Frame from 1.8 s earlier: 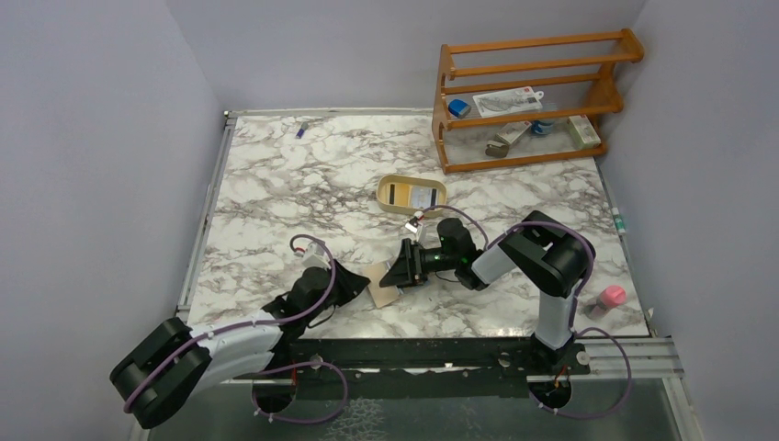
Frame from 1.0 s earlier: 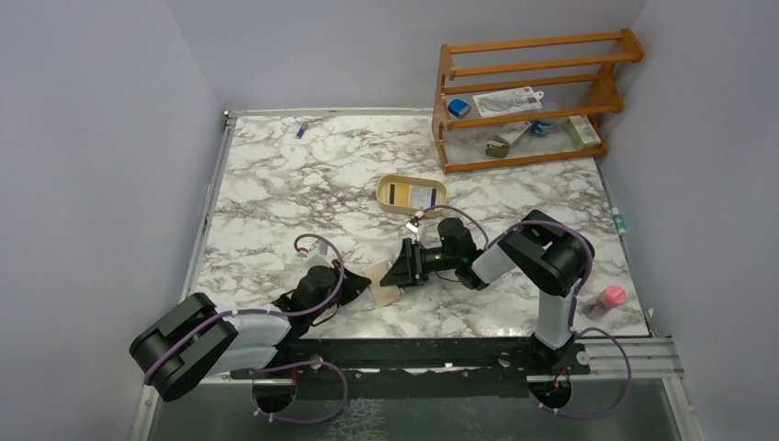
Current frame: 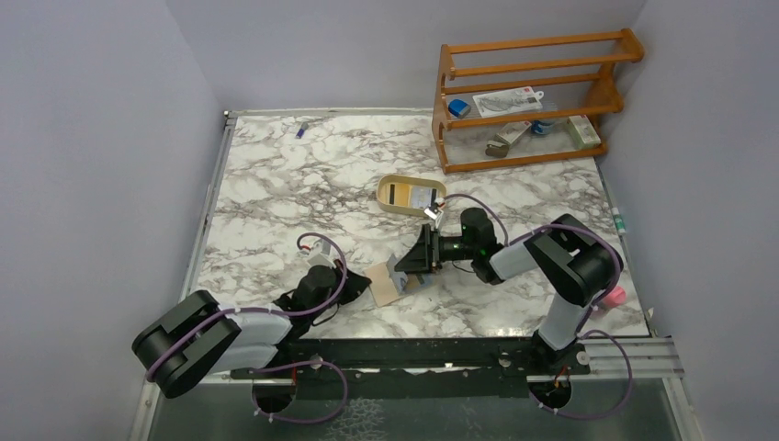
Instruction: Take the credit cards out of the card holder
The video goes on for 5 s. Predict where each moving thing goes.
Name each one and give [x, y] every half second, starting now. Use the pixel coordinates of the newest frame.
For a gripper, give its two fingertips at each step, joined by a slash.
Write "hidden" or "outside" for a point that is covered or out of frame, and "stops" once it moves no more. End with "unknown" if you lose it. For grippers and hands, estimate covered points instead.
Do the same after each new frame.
grey credit card: [399, 273] [402, 272] [407, 256] [415, 228] [423, 195] stops
right gripper: [394, 268]/[399, 272] [397, 274]/[401, 278] [405, 263]/[409, 266] [417, 236]/[420, 240] [426, 200]/[428, 203] [423, 200]/[426, 203] [426, 199]/[430, 203] [423, 191]/[434, 198] [430, 179]/[447, 188] [428, 230]/[445, 237] [422, 263]/[437, 268]

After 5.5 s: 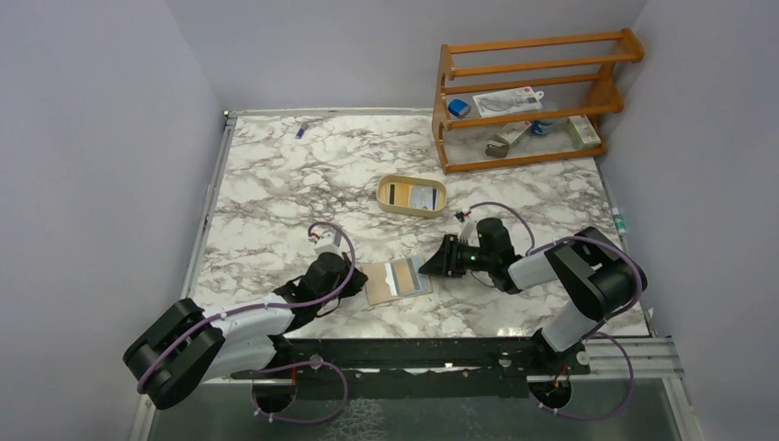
tan card holder with blue sleeves: [397, 280] [397, 283] [397, 279] [407, 272] [418, 268] [426, 269] [425, 268] [424, 267] [430, 268] [436, 269] [437, 267]
left gripper: [368, 277]/[365, 281] [368, 277]/[365, 281] [369, 277]/[366, 281] [380, 264]/[377, 269] [395, 258]/[392, 262] [415, 270]/[412, 275] [422, 274]/[417, 278] [421, 274]/[417, 279] [418, 272]/[414, 279] stops
right gripper: [417, 270]/[431, 274] [421, 278]/[424, 281] [420, 269]/[423, 273] [428, 263]/[430, 266] [437, 259]/[440, 263] [445, 261]/[448, 264] [440, 259]/[443, 263] [436, 261]/[439, 264] [446, 266]/[453, 270] [453, 271]/[470, 276] [430, 265]/[450, 274]

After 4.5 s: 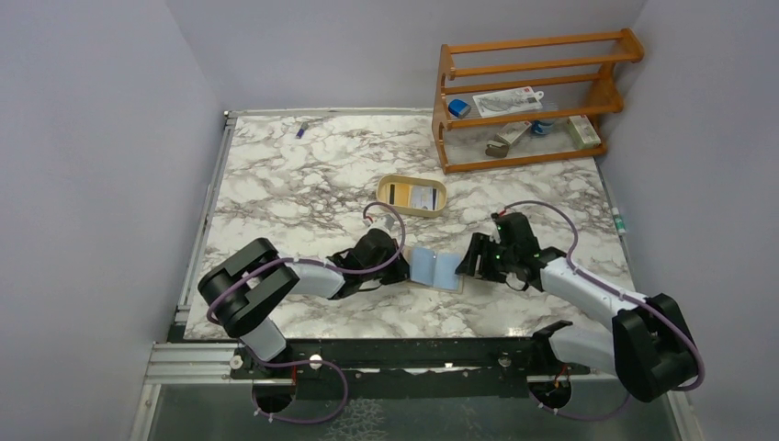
right gripper: [454, 272]/[471, 277] [431, 266]/[450, 274] [419, 257]/[437, 265] [413, 253]/[429, 261] [415, 256]/[431, 264] [419, 259]/[433, 267] [426, 261]/[437, 269] [434, 262]/[442, 270] [428, 258]/[438, 266] [416, 255]/[428, 263] [414, 257]/[426, 264]

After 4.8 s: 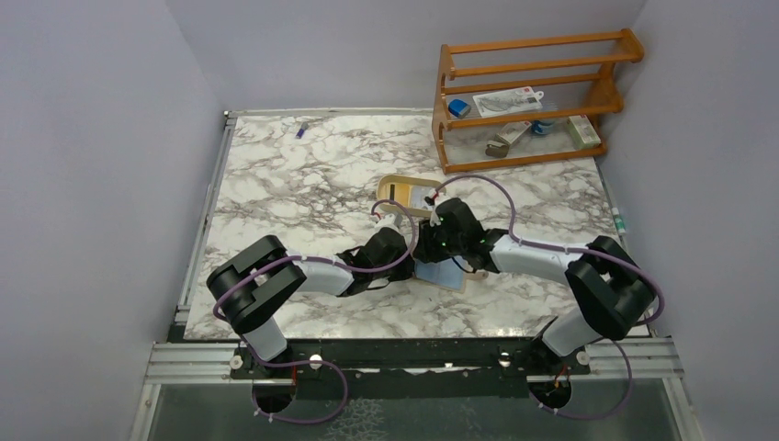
tan card holder with blue sleeves: [438, 268] [438, 268] [438, 268] [438, 268] [438, 269] [438, 269] [436, 269] [436, 268] [436, 268] [427, 268] [413, 264]
left gripper: [417, 268]/[414, 275] [417, 268]/[414, 275] [417, 268]/[414, 276] [416, 269]/[412, 277] [415, 271]/[411, 278] [414, 272]/[410, 279] [414, 272]/[410, 279] [414, 272]/[410, 279] [413, 272]/[409, 279] [420, 264]/[415, 271] [409, 256]/[404, 262]
right gripper: [413, 255]/[425, 262] [416, 260]/[429, 268] [422, 264]/[435, 272] [438, 260]/[450, 267] [454, 256]/[465, 262] [458, 256]/[470, 262] [418, 267]/[439, 276] [414, 268]/[437, 276] [413, 263]/[436, 274] [418, 265]/[440, 277] [417, 269]/[440, 280]

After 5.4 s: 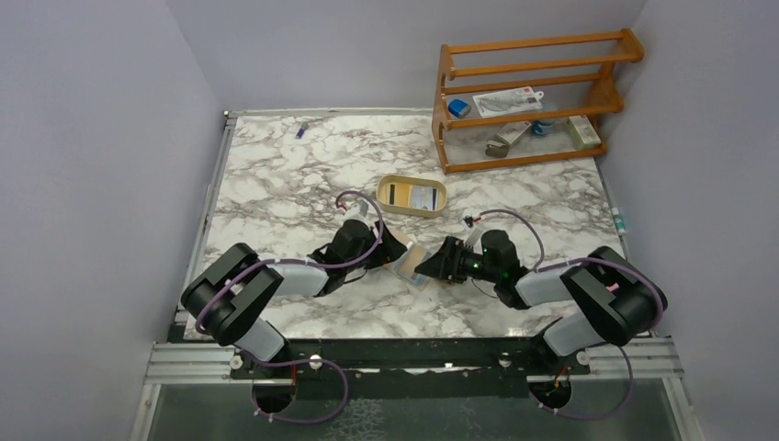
left gripper: [407, 249]/[402, 256] [414, 259]/[408, 265] [400, 277]/[395, 283] stops
right gripper: [415, 269]/[438, 279] [428, 257]/[448, 268] [430, 240]/[451, 251] [428, 252]/[445, 260] [427, 263]/[439, 269] [421, 265]/[436, 272] stops

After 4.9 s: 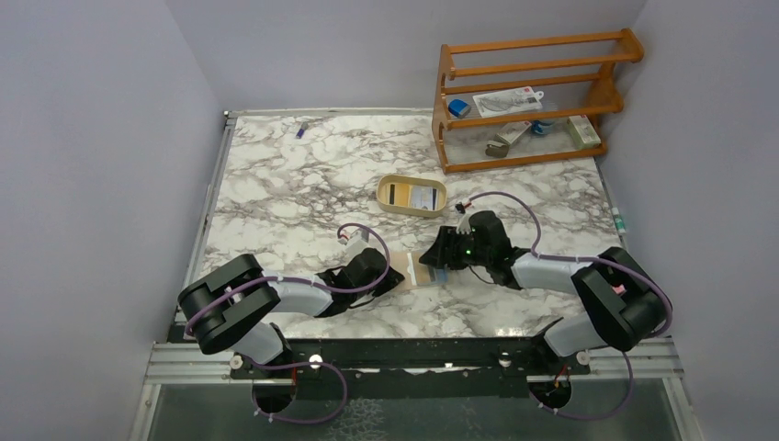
tan card holder with blue sleeves: [415, 269] [415, 269] [415, 269] [416, 268] [415, 268] [413, 268] [400, 273] [392, 276] stops
left gripper: [404, 277]/[399, 283] [404, 277]/[399, 283] [403, 277]/[398, 283] [403, 277]/[398, 283] [404, 277]/[399, 283] [403, 277]/[398, 283] [392, 274]/[387, 283] [377, 274]/[372, 286] [363, 272]/[358, 286] [366, 267]/[362, 277] [360, 274]/[357, 281]
right gripper: [419, 261]/[438, 269] [420, 258]/[439, 269] [422, 255]/[442, 267] [420, 254]/[442, 268] [418, 276]/[441, 285] [411, 278]/[433, 285] [404, 276]/[425, 282] [400, 276]/[421, 282] stops

